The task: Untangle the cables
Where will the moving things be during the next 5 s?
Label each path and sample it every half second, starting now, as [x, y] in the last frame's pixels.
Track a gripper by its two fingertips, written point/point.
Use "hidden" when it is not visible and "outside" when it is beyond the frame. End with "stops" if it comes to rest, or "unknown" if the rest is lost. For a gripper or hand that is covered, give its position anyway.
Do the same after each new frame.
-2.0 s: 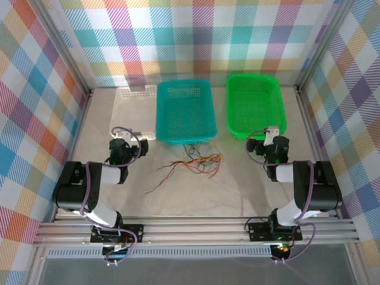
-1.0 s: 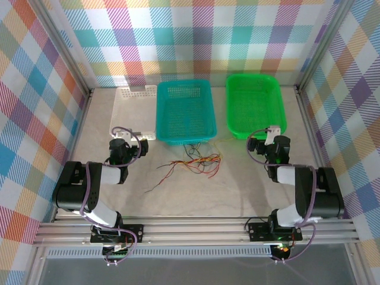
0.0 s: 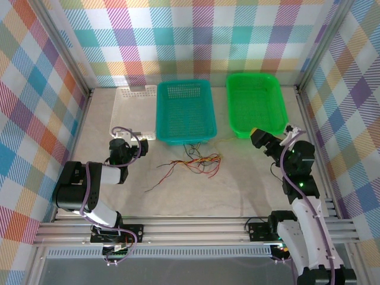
red cable: [190, 166] [190, 166] [190, 166] [190, 166] [190, 166] [190, 166] [188, 161] [186, 157] [186, 154] stops
red cable: [200, 166] [200, 166] [200, 166] [200, 166] [200, 166] [200, 166] [198, 164] [195, 162] [195, 160] [197, 161] [198, 161]
red cable: [192, 166] [192, 166] [192, 166] [192, 166] [192, 166] [192, 166] [189, 163] [185, 159] [185, 156] stops
black cable: [186, 164] [186, 164] [186, 164] [186, 164] [186, 164] [186, 164] [185, 161] [183, 157] stops
yellow cable: [194, 163] [194, 163] [194, 163] [194, 163] [194, 163] [194, 163] [192, 160] [190, 158] stops
yellow cable: [209, 155] [209, 155] [209, 155] [209, 155] [209, 155] [209, 155] [207, 154] [204, 154] [203, 153] [200, 151] [200, 146]
robot's left gripper: [123, 141]/[143, 140] [123, 141]/[143, 140] [121, 137]/[141, 136] [110, 136]/[130, 130] [100, 149]/[116, 134] [105, 156]/[122, 141] [112, 155]/[127, 141] [116, 154]/[131, 141] [128, 155]/[141, 143] [154, 164]/[163, 154] [167, 166]/[181, 158]
robot's right gripper: [253, 129]/[266, 135] [222, 155]/[238, 159] [210, 163]/[227, 170] [200, 160]/[214, 167] [197, 153]/[208, 159] [201, 154]/[208, 159] [202, 153]/[204, 154] [204, 155]/[205, 155] [205, 150]/[206, 150] [201, 149]/[202, 150] [198, 148]/[199, 148]

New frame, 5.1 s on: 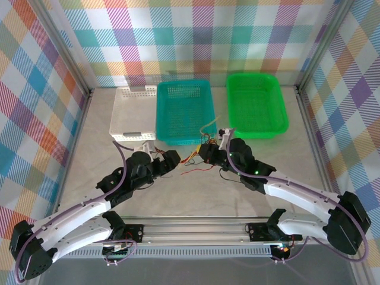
red cable: [186, 153] [186, 152] [187, 153] [183, 155] [183, 160] [185, 163] [191, 163] [196, 164] [200, 166] [199, 163] [198, 159]
red cable: [198, 161] [199, 160] [199, 160] [196, 163] [195, 168] [197, 173] [200, 176] [204, 179] [208, 181] [208, 176] [206, 169]
red cable: [186, 156] [186, 155] [187, 156] [183, 158] [183, 163] [186, 166] [193, 168] [198, 169] [202, 171] [202, 167] [201, 163]
black cable: [184, 154] [184, 153] [184, 153] [180, 156] [181, 161] [185, 165] [191, 167] [196, 168] [200, 169] [200, 165] [198, 160]
black cable: [195, 154] [195, 152] [196, 152] [191, 154] [190, 160] [191, 167] [196, 169] [200, 170] [204, 171] [204, 166] [204, 161]
black cable: [193, 156] [193, 154] [194, 154] [189, 157] [188, 162] [190, 168] [194, 170] [198, 171] [202, 172] [202, 167] [202, 161]
yellow cable: [189, 156] [189, 155] [189, 155] [186, 157] [185, 162] [187, 165] [192, 167] [197, 168] [201, 170] [201, 165] [199, 160]
yellow cable: [200, 145] [201, 144] [202, 145] [197, 147] [195, 154] [197, 161] [202, 164] [206, 166] [209, 168] [213, 162] [216, 154]
robot's left gripper: [166, 163]/[179, 155] [162, 165]/[172, 158] [161, 166]/[170, 160] [163, 165]/[172, 160] [164, 159]/[164, 159] [167, 158]/[167, 158] [177, 155]/[177, 155] [188, 159]/[188, 159] [189, 159]/[189, 159] [186, 156]/[186, 156] [180, 156]/[180, 156]
robot's right gripper: [198, 147]/[199, 147] [200, 146]/[201, 146] [201, 146]/[201, 147] [196, 149]/[197, 149] [192, 154]/[193, 154] [195, 159]/[204, 161] [205, 157]/[214, 156] [194, 162]/[202, 161] [195, 160]/[196, 160] [213, 153]/[214, 153] [238, 143]/[239, 143]

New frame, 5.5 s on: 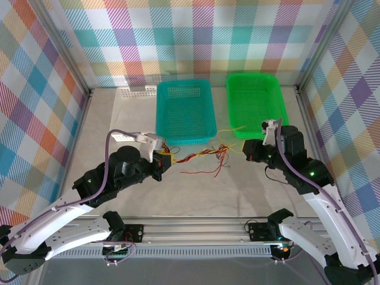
red cable: [196, 155] [190, 166] [205, 158] [208, 150] [215, 139] [218, 130] [216, 129] [219, 141] [225, 160] [213, 160] [212, 158]
red cable: [205, 163] [194, 180] [208, 176] [208, 168] [209, 162] [208, 155] [207, 155] [204, 154] [198, 152] [192, 152] [192, 151]
red cable: [200, 158] [194, 171] [208, 165] [209, 158] [214, 150] [216, 143] [214, 142] [214, 150] [213, 162] [203, 162] [202, 161]
black cable: [197, 155] [193, 167] [206, 162] [210, 154] [218, 144] [220, 136] [218, 136] [221, 147] [224, 166] [213, 168] [212, 166]
black cable: [204, 155] [201, 167] [209, 164] [213, 158] [219, 152] [219, 146] [218, 146] [220, 156] [225, 170] [214, 171] [213, 169]
black cable: [201, 156] [198, 168] [208, 164] [212, 158] [218, 151] [219, 145] [218, 145] [220, 155] [224, 171] [211, 172] [209, 170]
yellow cable: [198, 154] [194, 169] [207, 163] [210, 156] [216, 145] [219, 137] [217, 137] [218, 149] [218, 169] [204, 172] [201, 172]
yellow cable: [220, 146] [202, 176] [205, 183] [208, 178] [213, 168] [221, 157] [220, 156] [222, 162] [225, 170] [212, 168] [210, 167]
robot's left gripper: [171, 154]/[171, 154] [177, 160]/[177, 160] [197, 148]/[197, 148] [195, 136]/[195, 136] [182, 141]/[192, 143] [192, 170]/[201, 172] [200, 167]/[206, 168] [196, 161]/[196, 161] [190, 155]/[191, 155] [179, 154]/[179, 154] [180, 153]/[181, 153]
robot's right gripper: [245, 143]/[245, 143] [228, 144]/[239, 143] [205, 164]/[212, 156] [204, 159]/[205, 159] [207, 152]/[208, 151] [206, 142]/[207, 141] [203, 141]/[204, 141] [212, 139]/[213, 139] [225, 149]/[226, 149] [223, 153]/[232, 159] [212, 162]/[221, 164]

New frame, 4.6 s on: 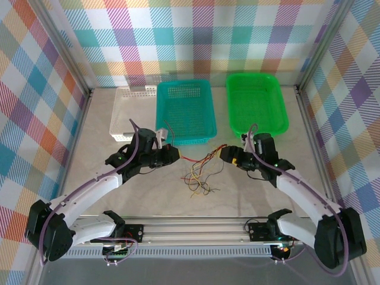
red cable: [210, 159] [212, 158] [214, 156] [215, 156] [223, 161] [249, 158] [269, 151] [290, 138] [263, 138] [236, 139] [208, 140]
red cable: [191, 151] [193, 151] [192, 149] [184, 147] [159, 139] [144, 137] [135, 144] [132, 150] [148, 157] [164, 163] [180, 170]
red cable: [200, 162] [202, 161] [203, 158] [200, 156] [186, 153] [171, 146] [162, 152] [153, 153] [170, 159] [186, 166] [203, 173]
black cable: [210, 167] [212, 166] [213, 164] [210, 161] [199, 156] [198, 152] [187, 159] [177, 158] [191, 162] [206, 167] [220, 171]
black cable: [211, 170] [213, 168] [214, 167] [212, 169] [207, 175] [228, 173] [245, 175] [271, 172] [252, 170] [234, 168] [216, 166]
black cable: [208, 171] [210, 170] [210, 169] [209, 169] [210, 169] [234, 164] [249, 164] [277, 165] [255, 164] [234, 164] [212, 163]
yellow cable: [201, 172] [202, 172] [202, 171] [200, 168] [191, 161] [179, 149] [166, 157] [153, 160] [162, 166] [172, 172] [181, 178]
yellow cable: [209, 167] [211, 167] [212, 166] [212, 166] [218, 167] [242, 166] [267, 168] [279, 160] [257, 156] [234, 152] [212, 148]
robot's left gripper: [179, 155]/[180, 154] [181, 153]/[181, 152] [182, 150]/[182, 150] [174, 149]/[175, 149] [144, 137]/[145, 137] [130, 142]/[131, 141] [123, 149]/[124, 148] [122, 155]/[122, 155] [145, 152]/[146, 151] [160, 147]/[171, 145] [173, 136]/[183, 135]
robot's right gripper: [220, 153]/[229, 158] [205, 167]/[214, 168] [201, 166]/[208, 166] [208, 162]/[208, 162] [243, 162]/[244, 162] [269, 163]/[269, 164] [290, 156]/[291, 157] [295, 135]/[296, 135] [253, 126]/[253, 126] [227, 131]/[227, 131] [213, 135]/[214, 135]

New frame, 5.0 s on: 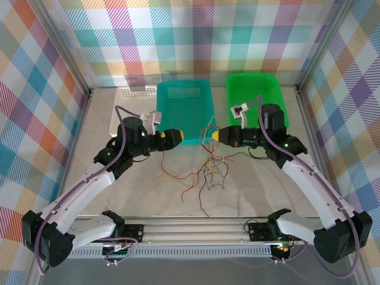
red cable: [208, 140] [204, 141] [203, 142] [200, 141] [191, 141] [187, 129] [181, 120] [180, 120] [164, 118] [166, 108] [177, 104]
black cable: [216, 166] [207, 166] [207, 167] [206, 167] [207, 170] [202, 166] [196, 162] [197, 163] [209, 161] [223, 154] [229, 151]
black cable: [212, 163] [199, 163] [199, 164] [199, 165] [195, 166] [190, 159] [185, 151] [186, 153] [198, 160] [208, 161] [211, 161]
yellow cable: [212, 148] [208, 149] [208, 150] [206, 151] [205, 156] [204, 163] [204, 166] [205, 166] [219, 170] [231, 170] [234, 170]
robot's left gripper: [173, 137]/[183, 135] [190, 139]/[199, 140] [192, 139]/[197, 140] [193, 138]/[193, 138] [180, 136]/[180, 136] [175, 124]/[175, 124] [171, 116]/[171, 116] [170, 115]/[170, 115] [146, 117]/[146, 117] [147, 104]/[147, 104] [169, 88]/[169, 88]
robot's right gripper: [214, 135]/[214, 135] [209, 136]/[209, 136] [207, 138]/[207, 138] [207, 139]/[207, 139] [209, 143]/[216, 143] [210, 148]/[218, 147] [192, 158]/[200, 153] [191, 151]/[193, 150] [229, 147]/[230, 147] [250, 148]/[251, 148] [252, 130]/[253, 130]

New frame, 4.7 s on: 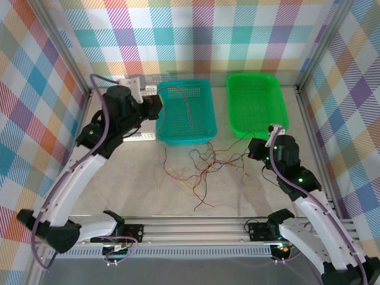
red cable: [175, 103] [179, 105] [183, 107] [187, 109] stops
black cable: [227, 151] [230, 151] [233, 151] [236, 151] [238, 139] [239, 128] [240, 119] [237, 117] [234, 119] [234, 120] [232, 126]
black cable: [210, 160] [212, 162] [214, 163] [216, 164] [219, 158] [221, 152] [223, 147] [222, 146] [221, 147] [220, 147] [213, 151]
robot's left gripper: [159, 98]/[159, 98] [175, 83]/[175, 83] [181, 98]/[181, 98] [179, 106]/[184, 105] [176, 100]/[189, 96] [163, 104]/[178, 100] [192, 143]/[203, 144] [215, 151]/[228, 161] [224, 142]/[240, 152] [231, 141]/[237, 144] [221, 147]/[221, 147]
robot's right gripper: [251, 140]/[252, 140] [250, 132]/[250, 132] [251, 132]/[251, 132] [251, 133]/[251, 133] [251, 120]/[251, 120] [253, 96]/[253, 96] [249, 88]/[249, 88] [244, 90]/[244, 90] [240, 93]/[241, 93] [239, 95]/[239, 95] [247, 94]/[247, 94]

